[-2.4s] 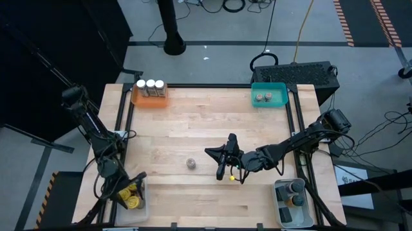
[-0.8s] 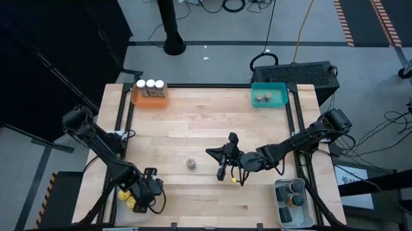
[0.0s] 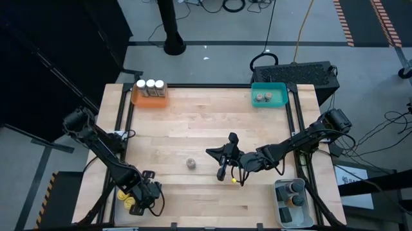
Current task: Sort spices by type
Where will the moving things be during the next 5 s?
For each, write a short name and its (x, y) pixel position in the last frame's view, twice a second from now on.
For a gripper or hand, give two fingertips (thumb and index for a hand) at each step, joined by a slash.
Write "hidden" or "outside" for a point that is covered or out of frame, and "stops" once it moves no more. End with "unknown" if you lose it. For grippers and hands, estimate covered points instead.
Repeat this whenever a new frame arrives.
small brown spice jar with silver lid: (191, 164) (191, 164) (191, 164) (191, 164) (191, 164) (191, 164) (191, 164) (191, 164) (191, 164) (191, 164) (193, 152)
robot's left gripper: (149, 199)/(149, 199) (149, 200)/(149, 201) (167, 198)/(167, 199) (175, 175)/(175, 175) (178, 165)/(178, 165) (170, 154)/(170, 155) (167, 149)/(167, 150) stops
robot's right gripper: (206, 150)/(206, 150) (206, 150)/(206, 150) (207, 141)/(207, 141) (204, 145)/(204, 145) (201, 154)/(201, 154) (199, 155)/(201, 150) (188, 165)/(192, 151) (187, 167)/(191, 154) (188, 167)/(192, 155) (188, 165)/(191, 157) (189, 155)/(191, 151)

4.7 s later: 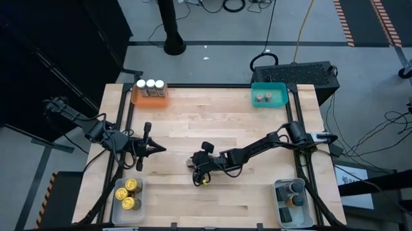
small brown spice jar with silver lid: (191, 164) (198, 142) (230, 106) hidden hidden hidden hidden hidden (234, 117) (224, 130) (214, 142)
robot's left gripper: (166, 149)/(166, 150) (166, 149)/(166, 150) (166, 149)/(166, 150) (166, 149)/(166, 150) (166, 149)/(166, 149) (166, 149)/(166, 149) (166, 148)/(166, 149) (167, 149)/(167, 150) (185, 150)/(185, 151) (199, 146)/(198, 151) (209, 136)/(209, 148)
robot's right gripper: (188, 164)/(190, 158) (192, 143)/(194, 138) (229, 103)/(234, 101) (264, 92)/(270, 93) (280, 93)/(286, 95) (280, 88)/(285, 90) (278, 86)/(283, 88) (270, 82)/(275, 83) (233, 121)/(235, 116) (220, 141)/(222, 135) (216, 144)/(219, 138)

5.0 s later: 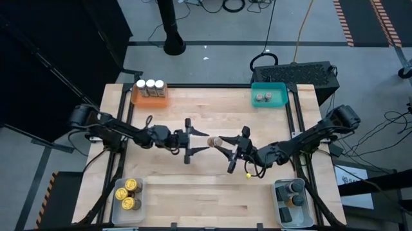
small brown spice jar with silver lid: (214, 142) (214, 143) (214, 143) (212, 144) (211, 149) (211, 153) (211, 154) (212, 150) hidden hidden hidden
robot's left gripper: (209, 136)/(209, 148) (215, 138)/(215, 150) (216, 141)/(215, 151) (213, 140)/(213, 149) (212, 144)/(211, 153) (213, 150)/(212, 159) (213, 150)/(213, 160) (214, 149)/(213, 160) (212, 142)/(212, 153) (207, 133)/(209, 144) (192, 126)/(194, 138)
robot's right gripper: (216, 144)/(219, 138) (215, 145)/(217, 139) (214, 145)/(217, 139) (217, 147)/(221, 138) (214, 157)/(218, 146) (213, 160)/(217, 147) (213, 158)/(215, 149) (212, 155)/(214, 149) (220, 146)/(222, 141) (239, 113)/(242, 110) (263, 85)/(268, 85)

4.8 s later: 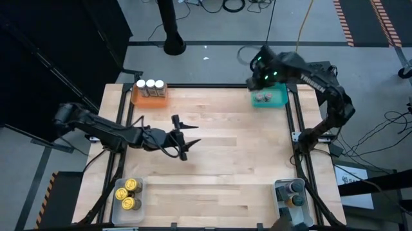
hand on the left: outside outside outside outside outside (173, 11)/(171, 15) (176, 36)/(174, 40) (185, 62)/(183, 67) outside outside (185, 48)/(183, 53)
hand on the right: outside outside outside outside outside outside (221, 30)/(224, 35) (217, 45)/(220, 51) (229, 55)/(230, 60) (233, 51)/(236, 57) (238, 48)/(241, 53)
robot's left gripper: (199, 128)/(202, 140) (181, 123)/(183, 135) (171, 116)/(174, 128) stops
robot's right gripper: (254, 90)/(258, 88) (276, 91)/(280, 91) (275, 90)/(279, 90) (274, 94)/(278, 94) (272, 96)/(278, 97) (268, 91)/(277, 91) (269, 86)/(275, 86) (269, 79)/(273, 79) (277, 92)/(281, 88) (273, 92)/(280, 87) (274, 101)/(281, 95)

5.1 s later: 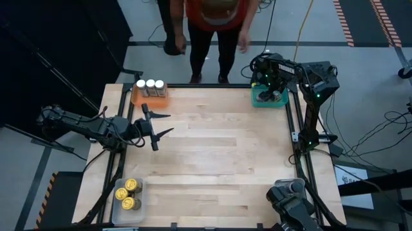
hand on the left: (185, 48)/(183, 53) (194, 38)/(192, 43) (209, 29)/(207, 33) outside outside outside outside outside outside outside outside
hand on the right: (239, 47)/(242, 53) (236, 33)/(239, 39) (220, 15)/(223, 19) outside outside outside outside outside outside outside outside
robot's right gripper: (274, 100)/(281, 94) (277, 99)/(282, 92) (278, 100)/(283, 93) (272, 99)/(278, 93) (271, 98)/(277, 92) (272, 97)/(280, 92) (268, 86)/(278, 85) (274, 92)/(280, 92) (272, 93)/(279, 93) (267, 97)/(274, 97) (269, 96)/(272, 96)

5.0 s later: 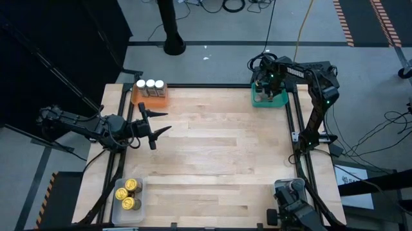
robot's left gripper: (169, 114)/(172, 126) (169, 114)/(172, 126) (169, 114)/(172, 126) (169, 114)/(172, 126) (169, 114)/(172, 126) (170, 117)/(172, 130) (190, 126)/(189, 138) (213, 103)/(213, 113) (198, 79)/(200, 90) (188, 69)/(191, 78) (181, 64)/(184, 73)
robot's right gripper: (269, 96)/(272, 96) (268, 97)/(273, 97) (265, 98)/(272, 98) (266, 97)/(271, 97) (263, 88)/(265, 88) (253, 98)/(253, 98) (255, 119)/(255, 119) (262, 107)/(262, 107) (268, 79)/(268, 79) (271, 87)/(271, 87) (265, 98)/(265, 98)

